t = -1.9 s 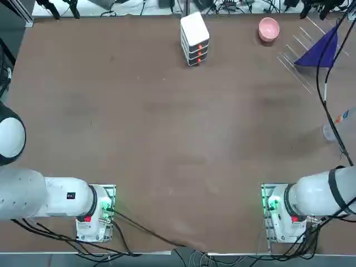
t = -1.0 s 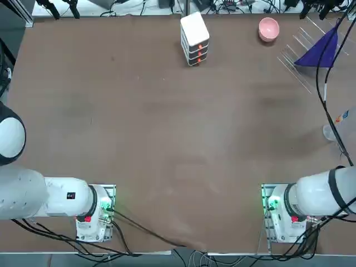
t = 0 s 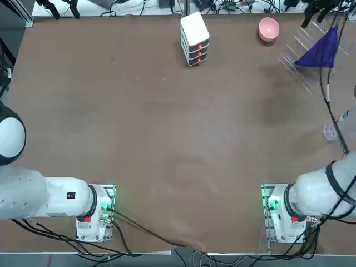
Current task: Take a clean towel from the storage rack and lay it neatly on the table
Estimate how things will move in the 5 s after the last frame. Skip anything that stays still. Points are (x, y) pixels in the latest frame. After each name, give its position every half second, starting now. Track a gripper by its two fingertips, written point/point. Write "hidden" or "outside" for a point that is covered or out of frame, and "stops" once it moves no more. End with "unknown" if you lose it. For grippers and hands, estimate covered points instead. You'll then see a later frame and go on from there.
purple towel: (322, 53) (322, 53) (322, 53) (322, 53) (322, 53) (322, 53) (322, 53) (322, 53) (322, 52) (323, 48) (325, 43)
right gripper: (303, 28)/(318, 23) (327, 14)/(333, 9) (339, 15)/(341, 11) (335, 27)/(338, 21) (334, 29)/(337, 24) (331, 29)/(334, 25) (329, 31)/(333, 27) (330, 29)/(333, 26) (331, 27)/(333, 26) (333, 24)/(335, 23) (337, 20)/(338, 19)

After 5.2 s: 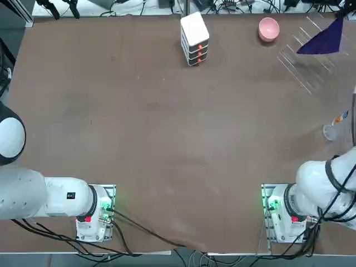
purple towel: (325, 41) (313, 57) (298, 67) (286, 74) (273, 81) (263, 86) (258, 87) (254, 88) (250, 89) stops
right gripper: (338, 18)/(340, 17) (324, 31)/(326, 31) (309, 43)/(311, 43) (291, 54)/(294, 54) (274, 65)/(276, 65) (258, 73)/(261, 74) (247, 73)/(254, 76) (236, 73)/(246, 77) (227, 75)/(240, 80) (227, 86)/(241, 88) (232, 88)/(244, 87)

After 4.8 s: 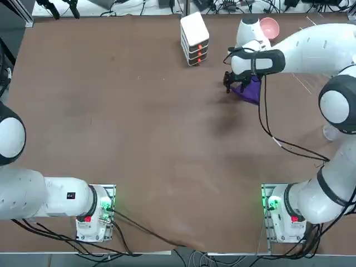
right gripper: (228, 93)/(241, 92) (235, 84)/(247, 81) (234, 88)/(245, 85) (234, 86)/(244, 83) (233, 84)/(244, 81) (233, 84)/(244, 81) (231, 85)/(242, 82) (230, 88)/(241, 85) (230, 89)/(240, 86) stops

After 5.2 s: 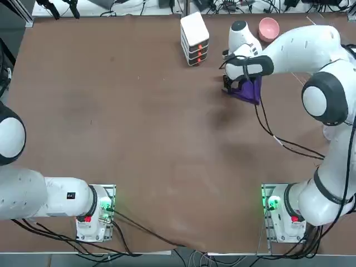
purple towel: (249, 89) (249, 89) (249, 89) (249, 89) (249, 89) (249, 89) (249, 90) (249, 90) (251, 90) (256, 88) (259, 89)
right gripper: (229, 93)/(239, 90) (229, 92)/(238, 89) (230, 91)/(237, 88) (231, 93)/(238, 90) (231, 93)/(237, 92) (232, 94)/(236, 92) (235, 92)/(238, 91) (245, 82)/(247, 81) (263, 77)/(266, 76) (281, 79)/(283, 78) (290, 85)/(293, 83)

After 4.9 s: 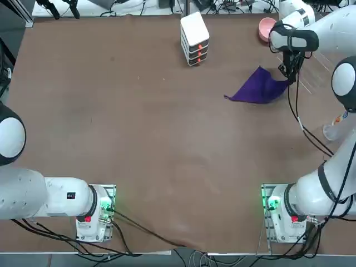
right gripper: (290, 83)/(292, 82) (290, 90)/(297, 85) (287, 83)/(302, 76) (275, 70)/(290, 69) (265, 66)/(278, 67) (258, 70)/(267, 71) (256, 70)/(266, 71) (255, 68)/(265, 70) (254, 70)/(264, 72) stops

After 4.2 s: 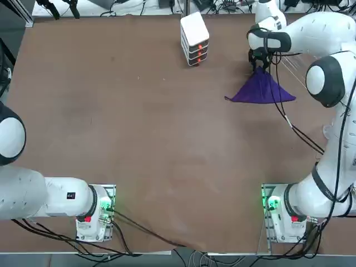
purple towel: (261, 90) (261, 90) (261, 90) (261, 90) (261, 90) (261, 90) (261, 91) (263, 94) (264, 98) (266, 102) (267, 105)
right gripper: (254, 71)/(264, 72) (256, 72)/(263, 73) (257, 73)/(261, 73) (258, 73)/(260, 74) (261, 78)/(263, 78) (265, 85)/(267, 85) (271, 97)/(273, 96) (273, 106)/(278, 106) (273, 110)/(282, 109) (272, 114)/(287, 113) (276, 97)/(294, 98)

